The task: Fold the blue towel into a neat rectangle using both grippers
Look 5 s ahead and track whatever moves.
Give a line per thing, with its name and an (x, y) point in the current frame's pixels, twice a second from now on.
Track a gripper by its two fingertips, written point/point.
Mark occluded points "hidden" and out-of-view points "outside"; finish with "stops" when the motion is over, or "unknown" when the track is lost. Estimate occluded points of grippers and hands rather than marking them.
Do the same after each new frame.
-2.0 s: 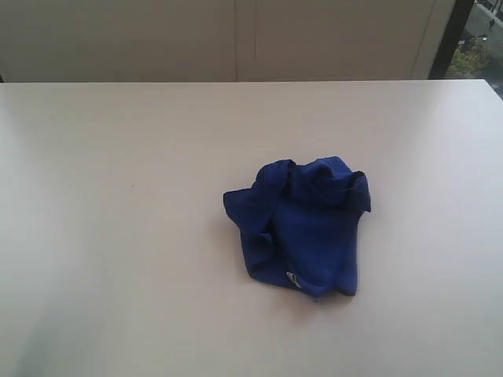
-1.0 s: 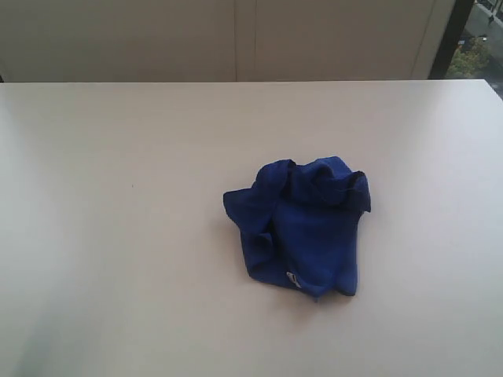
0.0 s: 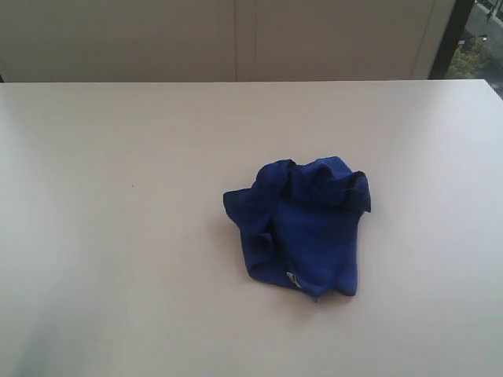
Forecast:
robot's left gripper: outside outside outside outside outside outside outside outside outside (93, 178)/(96, 178) (209, 187)/(229, 186)
robot's right gripper: outside (454, 126)/(455, 126) (351, 180)/(381, 180) (357, 191)/(374, 191) (367, 151)/(368, 151) (371, 154)/(372, 153) (371, 154)/(372, 154) (371, 154)/(372, 154) (370, 154)/(371, 154) (370, 157)/(371, 157) (368, 166)/(369, 165)

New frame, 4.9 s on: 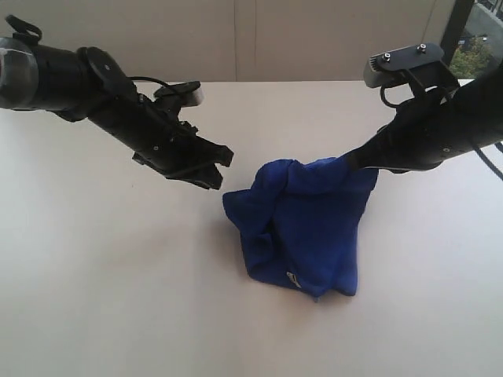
blue towel: (305, 220) (304, 221) (304, 221) (304, 221) (295, 209) (266, 196) (255, 216) (251, 255) (252, 295) (253, 272) (253, 249)
robot's left gripper: (211, 184)/(223, 184) (222, 190)/(249, 188) (228, 204)/(249, 204) (238, 199)/(240, 200) (206, 138)/(209, 139) (105, 79)/(108, 80) outside outside outside (42, 160)/(46, 161) (66, 149)/(69, 149)
robot's right gripper: (369, 162)/(370, 161) (367, 171)/(368, 171) (366, 173)/(368, 173) (366, 173)/(368, 173) (372, 158)/(373, 157) (432, 114)/(434, 114) outside outside outside (456, 145)/(457, 145) (443, 136)/(445, 136)

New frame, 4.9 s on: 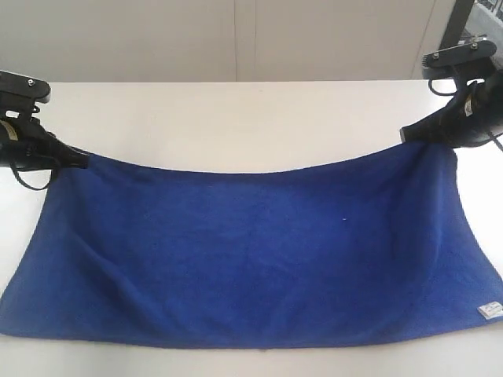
blue towel: (253, 253) (255, 234) (255, 224) stops
robot's left gripper: (61, 151)/(64, 152) (71, 142)/(74, 143) (77, 144)/(81, 145) (50, 125)/(86, 129) (43, 140)/(46, 140) (100, 177)/(102, 177) (101, 186)/(104, 186) (101, 186)/(104, 186) (99, 179)/(101, 179) (49, 216)/(52, 216) (54, 277)/(56, 277)
robot's right gripper: (445, 139)/(447, 138) (436, 136)/(437, 136) (433, 138)/(434, 138) (445, 129)/(459, 127) (425, 131)/(425, 131) (417, 148)/(417, 148) (439, 163)/(439, 163) (448, 163)/(448, 163) (454, 154)/(454, 154) (464, 193)/(464, 193) (459, 257)/(459, 257)

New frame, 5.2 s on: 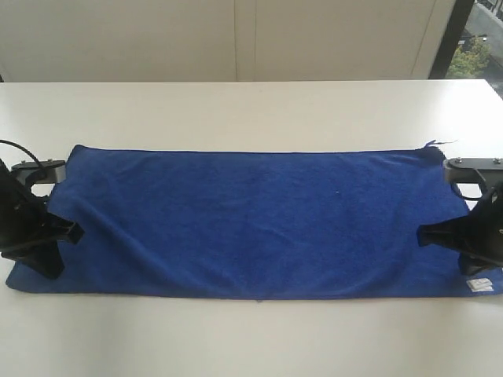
robot's left gripper: (53, 278)/(56, 278) (40, 289)/(43, 289) (38, 292)/(40, 292) (37, 285)/(40, 285) (27, 218)/(30, 218) outside outside outside stops
robot's right gripper: (464, 270)/(465, 270) (473, 282)/(473, 282) (482, 286)/(482, 286) (481, 264)/(481, 264) (490, 203)/(490, 203) outside outside (486, 152)/(486, 152) (470, 204)/(476, 205) (453, 208)/(475, 208) (454, 214)/(466, 213)

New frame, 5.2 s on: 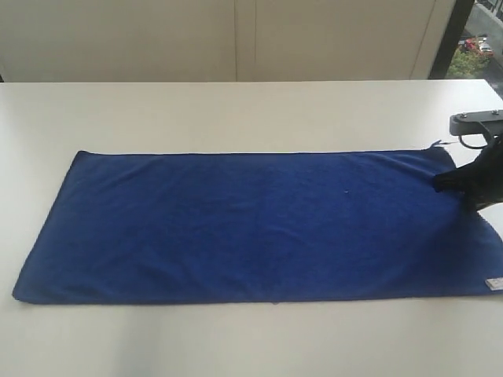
blue towel: (266, 228) (342, 225) (303, 210) (257, 216) (236, 222) (232, 223) (227, 223) (227, 223) (227, 223) (230, 223) (276, 215)
robot's right gripper: (468, 212)/(470, 212) outside (448, 67)/(450, 67) (267, 86)/(269, 86) (158, 156)/(159, 155) (165, 132)/(166, 131) (140, 182)/(141, 182) (124, 193)/(146, 177) (206, 135)/(207, 134) (286, 160)/(286, 160) (356, 183)/(357, 183)

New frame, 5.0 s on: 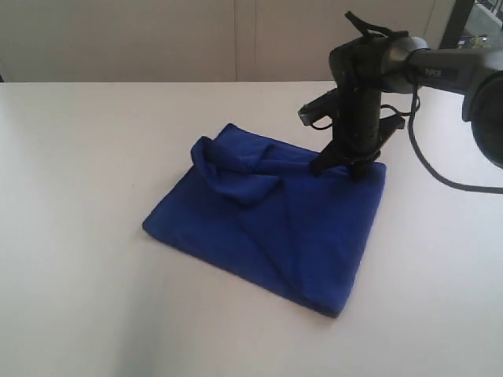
blue towel: (276, 215) (293, 228) (310, 246) (309, 244) (308, 242) (305, 237) (293, 223) stops
robot's right gripper: (356, 183)/(357, 183) (390, 222)/(390, 222) (414, 264)/(414, 264) (273, 184)/(273, 184) (206, 209)/(206, 209) (202, 190)/(202, 190) (207, 169)/(208, 169) (207, 156)/(207, 156) (287, 110)/(287, 110) (307, 142)/(307, 141) (282, 157)/(303, 159)

